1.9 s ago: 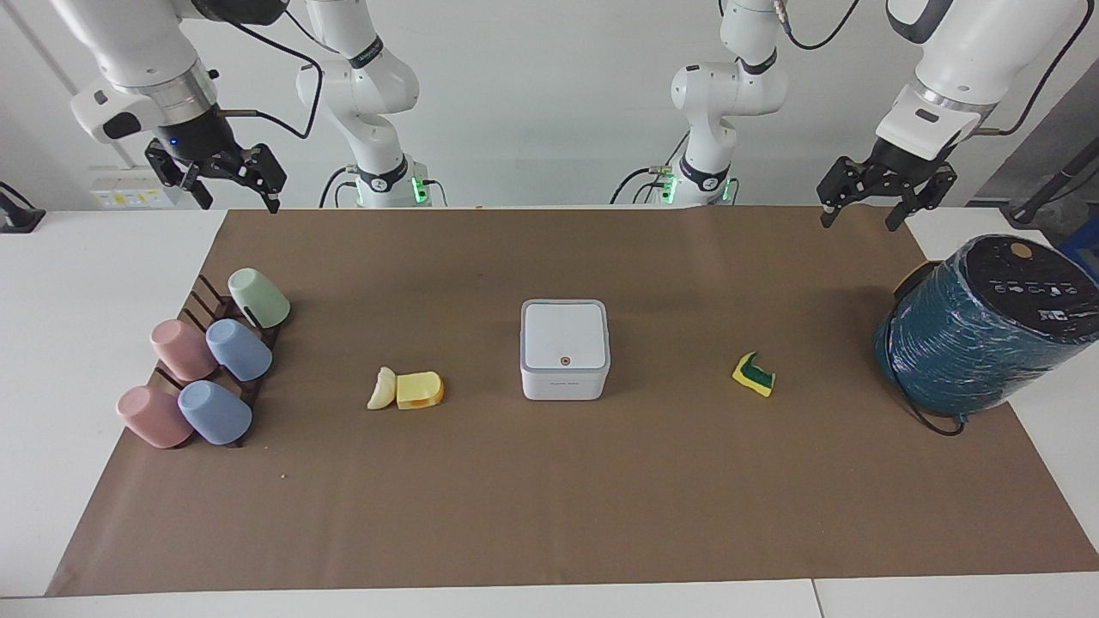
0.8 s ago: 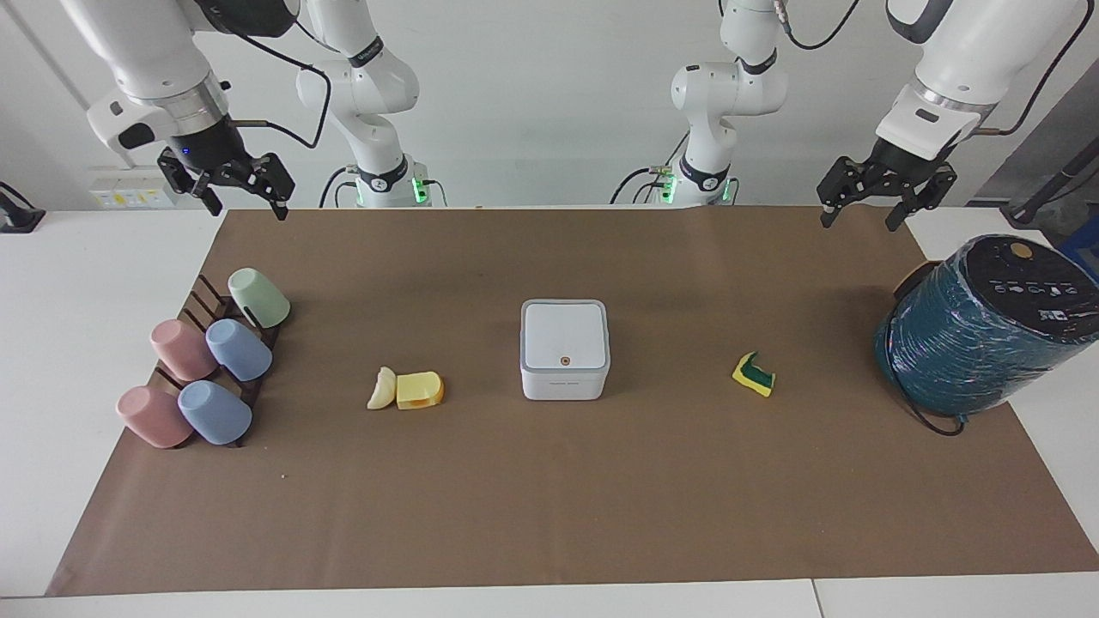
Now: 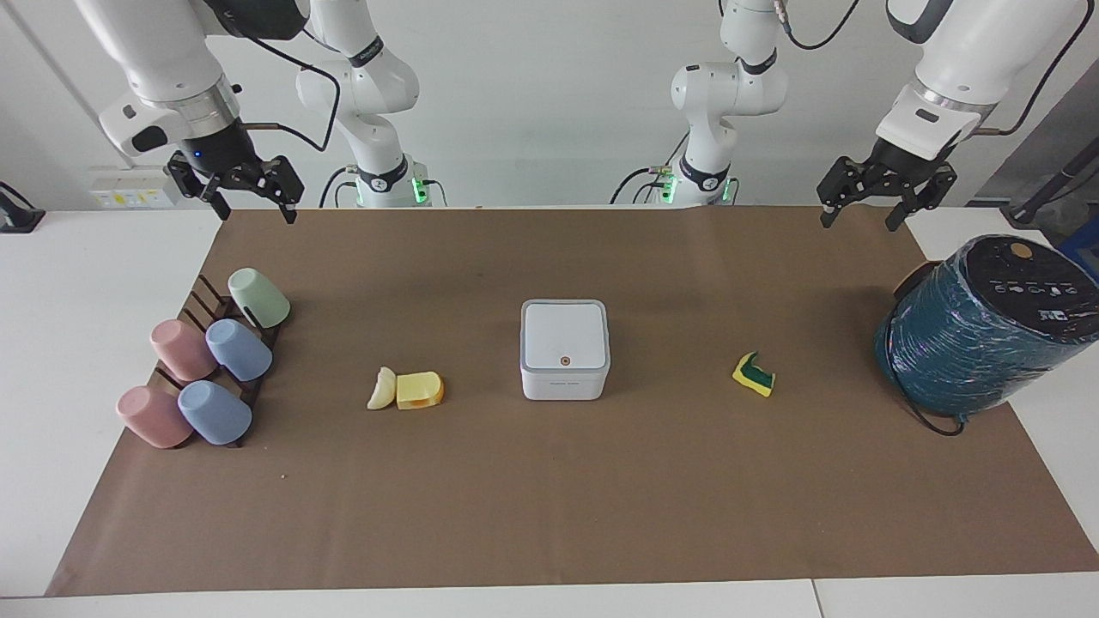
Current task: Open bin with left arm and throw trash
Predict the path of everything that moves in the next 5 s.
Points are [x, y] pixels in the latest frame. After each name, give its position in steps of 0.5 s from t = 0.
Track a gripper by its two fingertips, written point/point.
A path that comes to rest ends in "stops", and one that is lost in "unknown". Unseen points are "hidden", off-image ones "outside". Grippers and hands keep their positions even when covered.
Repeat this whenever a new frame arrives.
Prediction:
pale crescent-shaped scrap: [383, 388] [383, 388] [383, 388] [383, 388] [383, 388] [383, 388] [383, 388] [383, 388] [381, 390] [370, 392] [336, 388]
robot's left gripper: [829, 223]/[890, 225] [829, 223]/[890, 225] [829, 223]/[890, 225] [829, 223]/[890, 225] [829, 223]/[890, 225] [829, 223]/[890, 225] [829, 223]/[890, 225] [732, 251]/[795, 261] [599, 304]/[651, 318] [584, 339]/[599, 343] [565, 356]/[565, 357]
robot's right gripper: [229, 216]/[290, 219] [231, 218]/[292, 222] [254, 271]/[312, 272] [307, 327]/[360, 328] [329, 358]/[379, 359] [348, 386]/[396, 387] [343, 393]/[390, 396] [344, 391]/[390, 396] [350, 391]/[390, 395] [364, 397]/[371, 398] [329, 392]/[333, 393]

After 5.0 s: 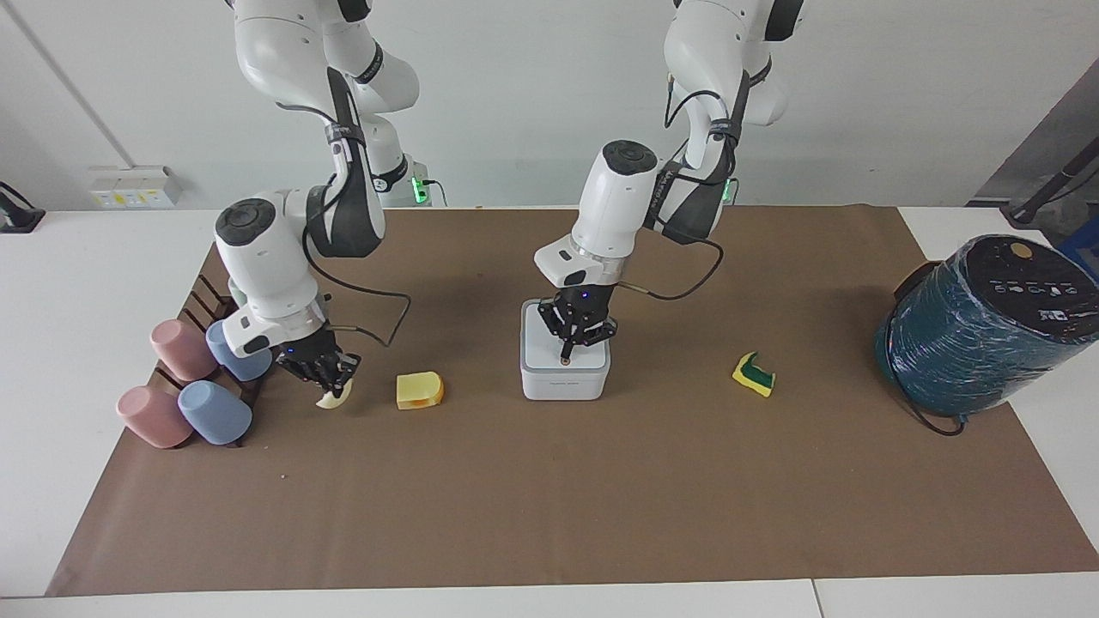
pale crescent-shaped scrap: [337, 390] [299, 329] [358, 316] [433, 312] [538, 329] [580, 339] [586, 352] stops
robot's left gripper: [565, 356]/[565, 356] [564, 358]/[565, 358] [591, 312]/[591, 312] [682, 286]/[682, 286] [774, 293]/[775, 293] [828, 271]/[874, 279] [854, 205]/[918, 216] [853, 212]/[913, 215] stops
robot's right gripper: [331, 393]/[335, 393] [295, 333]/[300, 334] [313, 287]/[317, 288] [433, 326]/[436, 327] [541, 334]/[544, 336] [562, 344]/[567, 346] [543, 335]/[578, 348] [409, 364]/[455, 374] [372, 387]/[422, 381] [389, 393]/[438, 384] [405, 399]/[450, 390]

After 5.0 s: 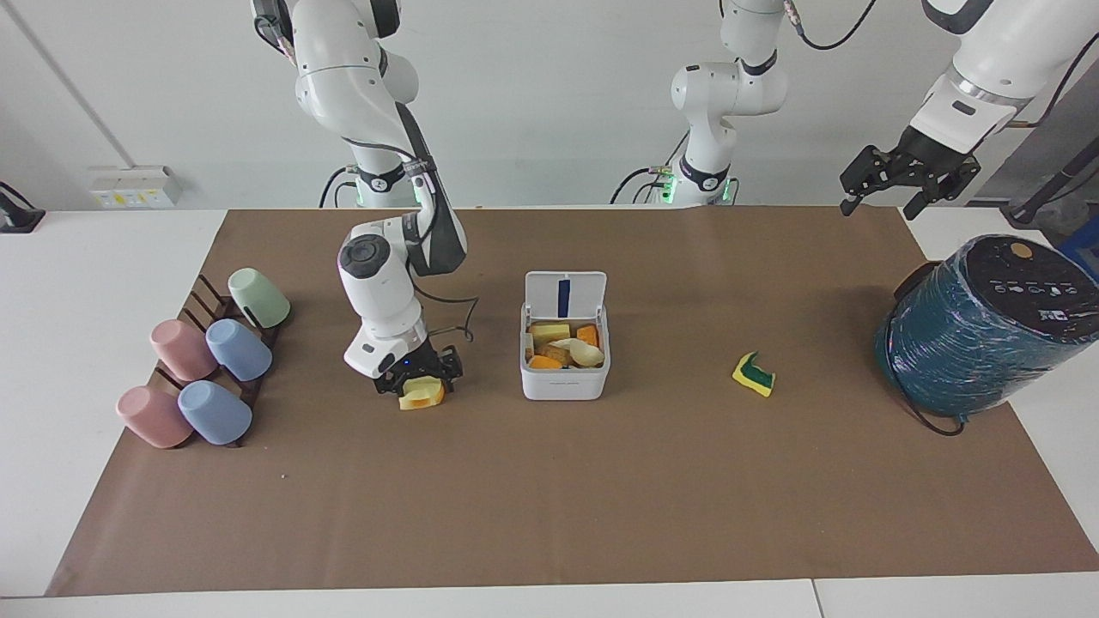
yellow bread chunk: [421, 393] [426, 391] [422, 376] [441, 358] [515, 337] [546, 328] [547, 329] [556, 338] stops
yellow and green sponge: [754, 374] [754, 374] [754, 374] [754, 374] [754, 374] [754, 374] [755, 375] [756, 378] [716, 363] [651, 347] [580, 348]
robot's left gripper: [849, 211]/[908, 214] [849, 211]/[908, 214] [845, 213]/[904, 217] [810, 269]/[867, 273] [764, 337]/[814, 341] [739, 351]/[786, 356] [732, 363]/[768, 366] [753, 370]/[753, 370] [712, 350]/[713, 350] [644, 330]/[645, 330] [569, 307]/[582, 313]
robot's right gripper: [405, 399]/[450, 389] [425, 397]/[436, 395] [417, 379]/[425, 377] [441, 364]/[449, 363] [531, 337]/[539, 337] [539, 327]/[569, 327] [530, 327]/[576, 326] [526, 331]/[575, 329] [376, 344]/[432, 347] [255, 286]/[315, 290] [232, 212]/[293, 217]

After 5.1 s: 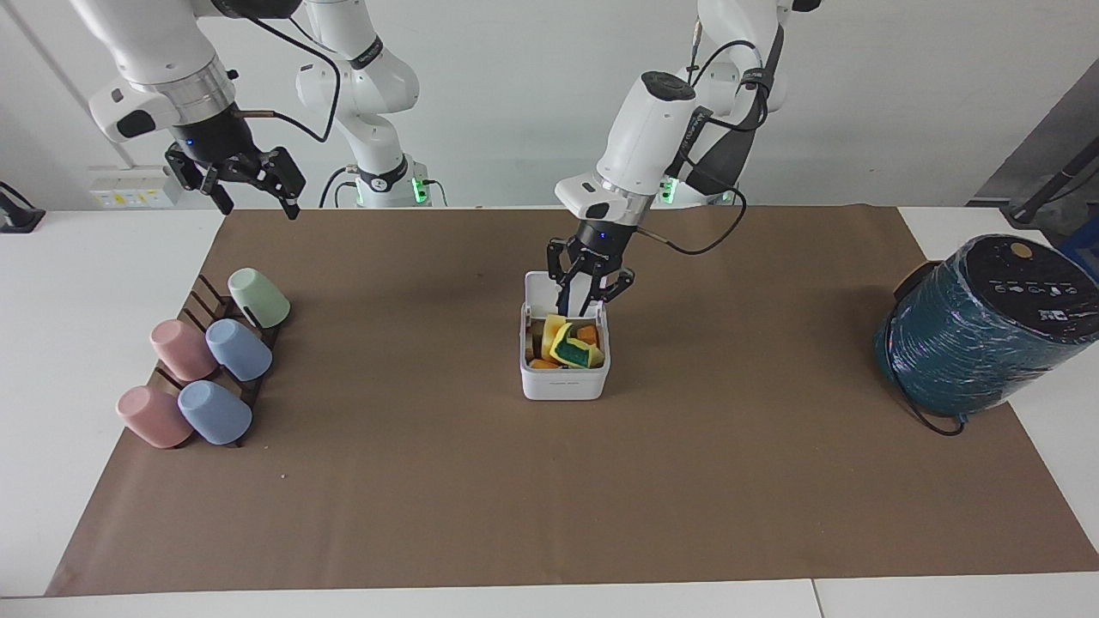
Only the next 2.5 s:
robot's left gripper: [562, 306]/[581, 314] [577, 294]/[627, 311] [686, 281]/[739, 285] [777, 260]/[835, 260] [821, 223]/[885, 222] [824, 228]/[886, 226]

